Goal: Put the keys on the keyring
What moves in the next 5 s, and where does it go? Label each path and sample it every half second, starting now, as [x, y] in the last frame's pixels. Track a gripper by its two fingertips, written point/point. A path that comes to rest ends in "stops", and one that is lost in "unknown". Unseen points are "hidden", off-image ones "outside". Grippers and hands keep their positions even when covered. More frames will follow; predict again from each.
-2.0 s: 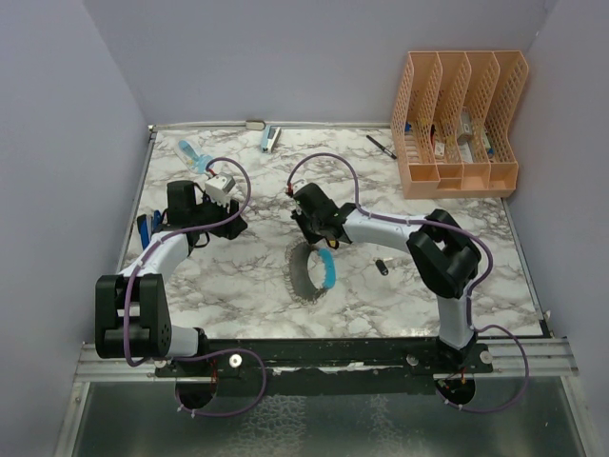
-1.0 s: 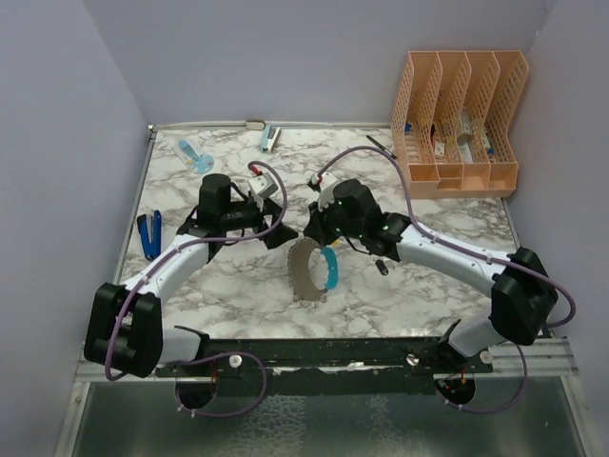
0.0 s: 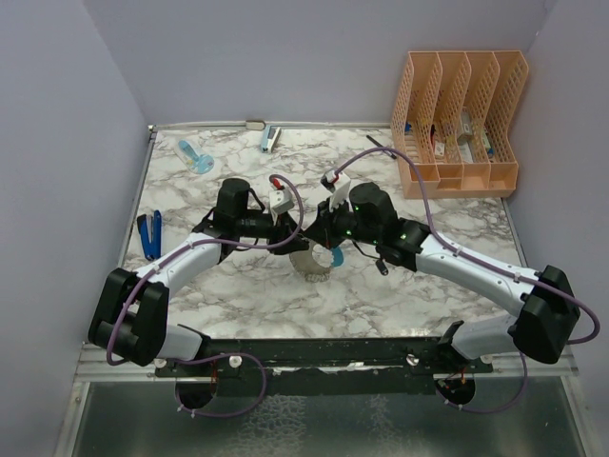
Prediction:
large metal keyring with blue handle: [316, 261] [318, 263] [318, 267] [317, 269] [308, 260] [299, 248] stops
black-headed key: [382, 267] [382, 267] [382, 267] [382, 267] [382, 267] [382, 267] [382, 267] [382, 267] [380, 265] [374, 260] [355, 244]
robot's left gripper: [307, 235]/[310, 246] [310, 243]/[310, 245] [310, 243]/[311, 245] [310, 243]/[310, 245] [306, 239]/[306, 241] [289, 226]/[289, 228] stops
robot's right gripper: [304, 233]/[305, 233] [307, 237]/[307, 237] [311, 235]/[313, 234] [322, 234]/[326, 230] [351, 245]/[358, 243] [370, 262]/[375, 261] [372, 256]/[382, 253] [375, 257]/[383, 255] [377, 256]/[378, 255] [373, 248]/[374, 248] [361, 235]/[361, 234]

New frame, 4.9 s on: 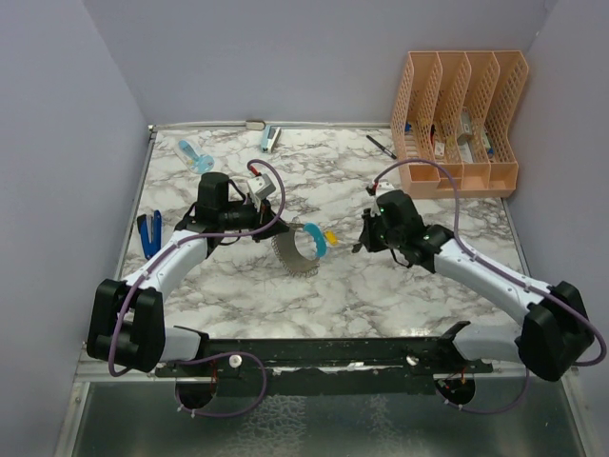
large metal keyring with blue handle: [299, 248] [299, 249] [299, 249] [300, 250] [300, 250] [300, 250] [300, 250] [300, 250] [301, 253] [305, 257] [307, 261]
black-headed key: [358, 247] [345, 235] [302, 252] [291, 234] [291, 234] [290, 233] [291, 234] [293, 236] [296, 237] [298, 240] [300, 244]
robot's right gripper: [362, 238]/[363, 237] [348, 226]/[349, 226] [304, 241]/[305, 240] [289, 226]/[290, 226] [287, 223]/[287, 223] [289, 223]/[290, 223] [291, 222]/[292, 222] [295, 225]/[295, 224] [298, 226]/[299, 226] [297, 223]/[298, 223] [291, 231]/[293, 229]

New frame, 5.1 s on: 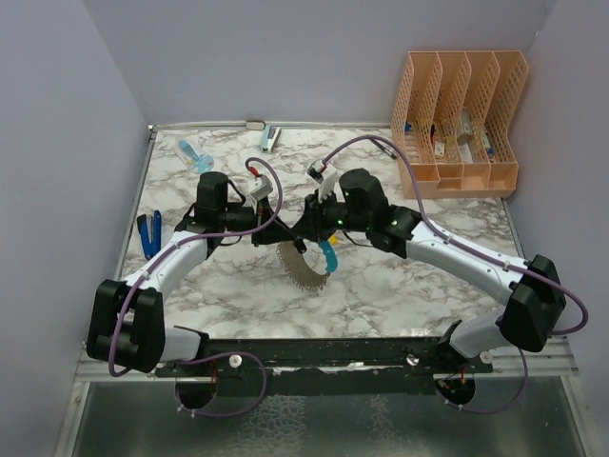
large metal keyring with blue handle: [307, 262] [307, 264] [307, 266] [307, 266] [299, 254] [307, 242] [320, 236] [323, 226] [316, 224] [310, 214] [317, 219]
black-headed key: [300, 245] [301, 247] [300, 249] [295, 250] [293, 247] [304, 240] [306, 226] [306, 214] [303, 212] stops
robot's left gripper: [295, 234]/[295, 235] [296, 236]/[296, 238] [296, 237]/[296, 239] [296, 239]/[296, 241] [293, 228]/[294, 236] [289, 207]/[292, 218] [305, 213]/[307, 226] [304, 210]/[308, 222] [307, 210]/[308, 213] [307, 211]/[307, 212] [301, 211]/[301, 212]
robot's right gripper: [292, 230]/[294, 228] [293, 231]/[295, 229] [290, 237]/[292, 235] [289, 238]/[290, 237] [291, 236]/[291, 235] [307, 225]/[308, 225] [308, 203]/[309, 204] [308, 196]/[308, 196] [305, 194]/[306, 194] stops

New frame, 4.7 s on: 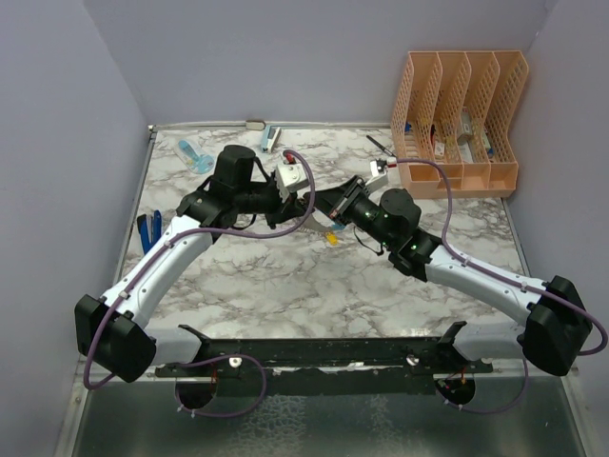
large metal keyring with blue handle: [321, 218] [314, 219] [307, 221] [305, 222] [304, 227] [301, 235] [297, 238] [298, 236] [298, 235] [298, 236] [299, 240]
black-headed key: [304, 208] [300, 211] [297, 214] [295, 215] [293, 217] [291, 227] [289, 231] [287, 231] [288, 230] [290, 229] [293, 232]
robot's left gripper: [305, 210]/[306, 211] [297, 211]/[298, 212] [290, 215]/[290, 216] [291, 216]/[291, 218] [286, 203]/[288, 219] [288, 205]/[288, 227] [294, 207]/[293, 234] [296, 204]/[296, 227] [296, 212]/[296, 222] [298, 214]/[298, 224] [299, 220]/[299, 229]
robot's right gripper: [305, 195]/[305, 196] [303, 198]/[303, 198] [295, 205]/[295, 205] [293, 207]/[293, 207] [297, 203]/[297, 204] [295, 213]/[295, 213] [292, 212]/[292, 213] [291, 214]/[291, 214] [292, 213]/[291, 213] [291, 214]/[291, 214] [292, 218]/[291, 219]

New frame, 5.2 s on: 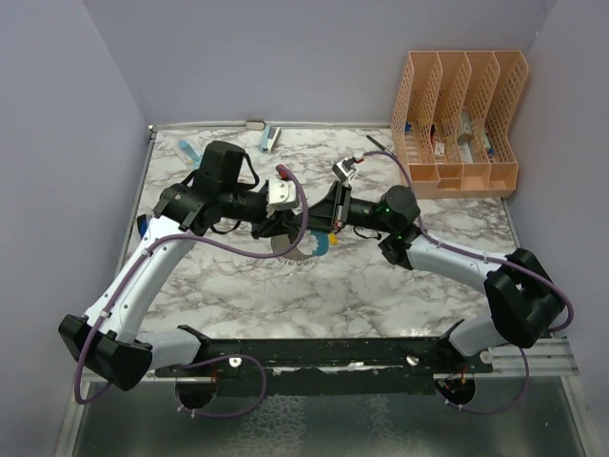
large metal keyring with blue handle: [300, 242] [301, 242] [306, 231] [304, 229] [302, 227] [303, 229] [304, 233] [300, 240] [302, 239] [307, 236] [313, 232]
black-headed key: [293, 234] [293, 235] [294, 225] [294, 221] [296, 220] [298, 222] [297, 223] [293, 229] [295, 228] [299, 224] [305, 220]
robot's left gripper: [300, 222]/[300, 231] [299, 220]/[299, 238] [298, 210]/[299, 231] [301, 196]/[303, 219] [302, 199]/[303, 218] [303, 203]/[303, 214] [303, 205]/[304, 215] [299, 215]/[300, 224] [302, 217]/[302, 226] [306, 208]/[307, 228] [300, 198]/[302, 216]
robot's right gripper: [292, 220]/[292, 221] [293, 220]/[293, 221] [297, 207]/[297, 207] [296, 203]/[296, 204] [296, 203]/[296, 203] [296, 203]/[296, 204] [296, 205]/[296, 207] [289, 215]/[290, 217] [292, 217]/[292, 218] [295, 211]/[295, 211] [307, 203]/[307, 203]

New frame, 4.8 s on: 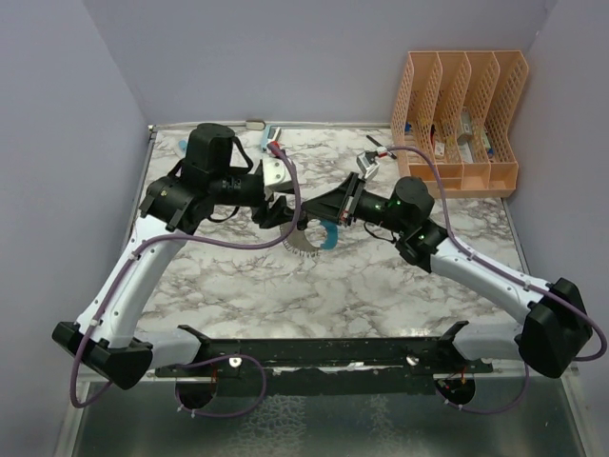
large metal keyring with blue handle: [309, 234] [320, 229] [329, 224] [325, 224] [320, 229] [315, 234] [312, 235] [306, 234] [307, 233] [308, 236] [308, 240]
black-headed key: [302, 222] [311, 217] [319, 212] [318, 211] [315, 219] [313, 228] [308, 226] [301, 225] stops
robot's left gripper: [300, 193]/[303, 216] [299, 216]/[301, 233] [306, 201]/[310, 219] [312, 182]/[318, 205] [313, 183]/[313, 210] [316, 203]/[309, 231] [312, 197]/[309, 224] [314, 198]/[311, 224] [314, 201]/[311, 224] [310, 217]/[309, 222] [305, 225]/[304, 230]
robot's right gripper: [302, 205]/[302, 206] [314, 198]/[314, 199] [323, 194]/[323, 195] [323, 192]/[323, 193] [315, 202]/[315, 203] [308, 211]/[308, 212] [303, 209]/[303, 210] [301, 210]/[301, 210] [301, 208]/[301, 209] [302, 209]/[302, 210] [297, 213]/[297, 215]

